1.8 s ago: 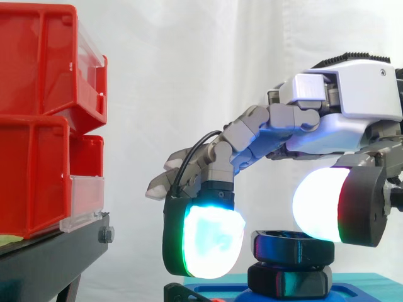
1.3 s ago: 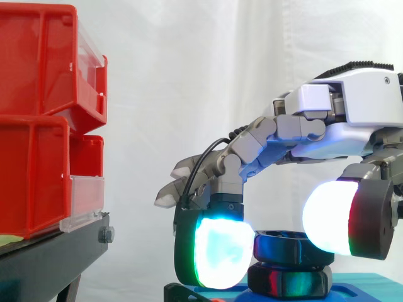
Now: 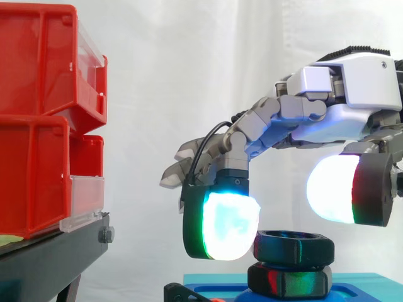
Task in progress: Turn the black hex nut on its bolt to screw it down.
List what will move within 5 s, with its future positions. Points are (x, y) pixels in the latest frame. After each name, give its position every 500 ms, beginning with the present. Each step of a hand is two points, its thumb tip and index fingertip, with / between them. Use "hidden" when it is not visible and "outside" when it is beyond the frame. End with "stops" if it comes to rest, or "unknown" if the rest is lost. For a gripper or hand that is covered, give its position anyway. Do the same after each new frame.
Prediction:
robot hand with glowing fingertips: (322, 203)/(235, 244) (324, 203)/(236, 242) (326, 203)/(237, 240) (326, 202)/(240, 237) (324, 198)/(244, 232) (309, 173)/(225, 206) (307, 178)/(210, 217) (325, 210)/(220, 253) (346, 242)/(240, 285) (339, 240)/(240, 281) (336, 221)/(237, 264)

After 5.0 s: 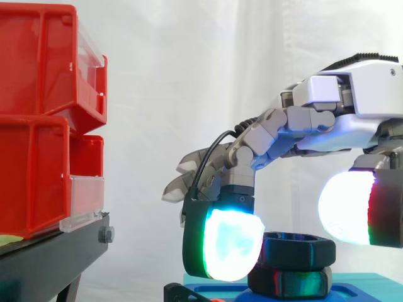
robot hand with glowing fingertips: (336, 221)/(237, 264) (344, 221)/(244, 264) (343, 219)/(243, 257) (339, 215)/(240, 249) (338, 205)/(241, 236) (329, 184)/(236, 216) (318, 160)/(229, 194) (308, 135)/(223, 172) (323, 168)/(228, 211) (339, 200)/(233, 250) (336, 206)/(235, 254)

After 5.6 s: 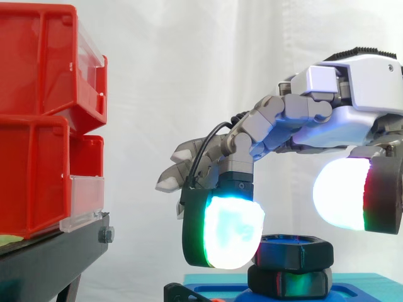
robot hand with glowing fingertips: (331, 208)/(237, 251) (331, 206)/(243, 247) (326, 204)/(240, 238) (325, 184)/(235, 222) (323, 164)/(229, 206) (344, 173)/(239, 223) (354, 198)/(252, 246) (349, 212)/(255, 255) (342, 217)/(250, 257) (337, 221)/(245, 256) (334, 226)/(240, 256)

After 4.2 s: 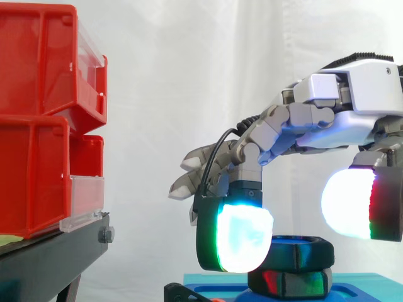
robot hand with glowing fingertips: (338, 218)/(247, 256) (336, 223)/(243, 256) (333, 228)/(238, 257) (331, 232)/(233, 254) (326, 229)/(229, 249) (312, 182)/(226, 203) (320, 178)/(219, 203) (360, 279)/(242, 267) (358, 293)/(244, 288) (338, 283)/(244, 284) (331, 278)/(244, 281)

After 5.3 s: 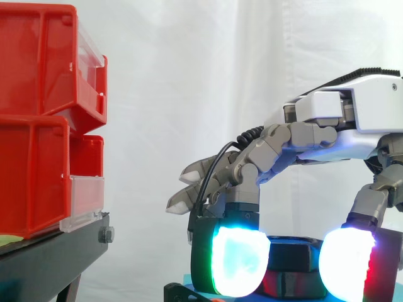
robot hand with glowing fingertips: (338, 279)/(244, 279) (331, 275)/(243, 276) (331, 274)/(242, 273) (336, 254)/(240, 248) (368, 179)/(264, 178) (397, 104)/(333, 110) (402, 75)/(366, 78) (402, 66)/(351, 77) (402, 59)/(342, 75) (402, 53)/(341, 69) (402, 51)/(340, 68)

